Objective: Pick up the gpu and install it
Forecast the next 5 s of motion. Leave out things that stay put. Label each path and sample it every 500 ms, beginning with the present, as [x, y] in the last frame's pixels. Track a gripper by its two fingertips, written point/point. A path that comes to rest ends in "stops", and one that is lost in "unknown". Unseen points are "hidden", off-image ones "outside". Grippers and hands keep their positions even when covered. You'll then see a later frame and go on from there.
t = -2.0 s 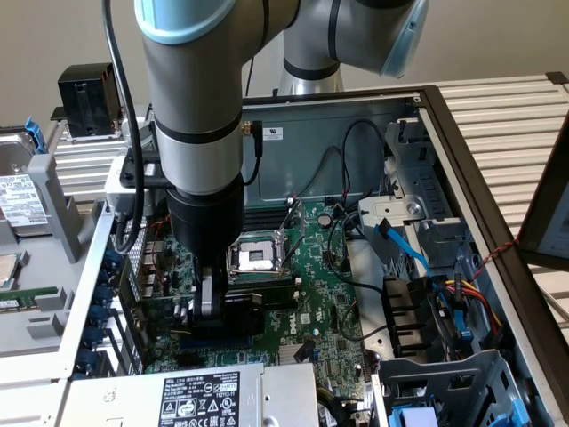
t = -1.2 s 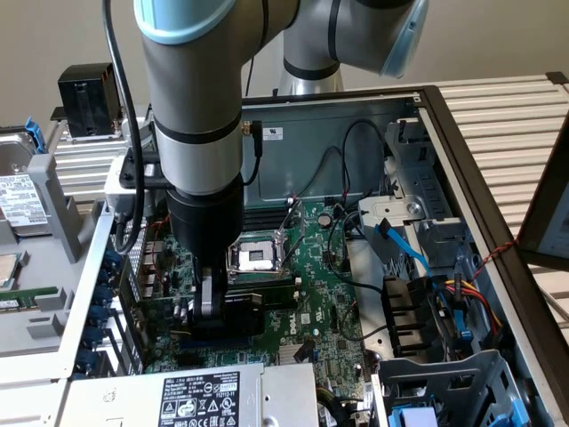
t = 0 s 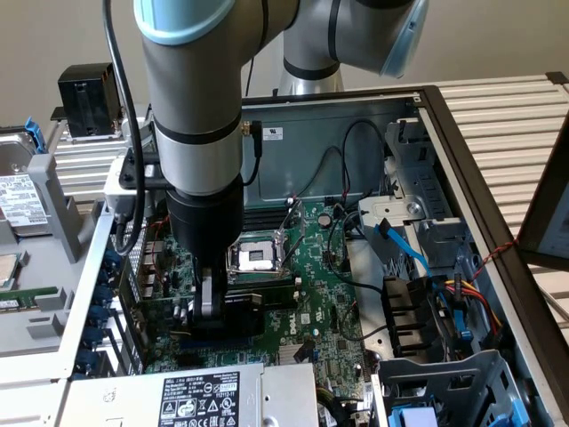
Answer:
gripper: [231, 337]/[229, 351] [232, 337]/[229, 351] [232, 338]/[229, 351] [232, 338]/[229, 352] [232, 339]/[230, 353] [231, 340]/[229, 353] [231, 338]/[228, 354] [229, 319]/[224, 348] [225, 301]/[220, 330] [221, 282]/[215, 311] [218, 271]/[212, 299]

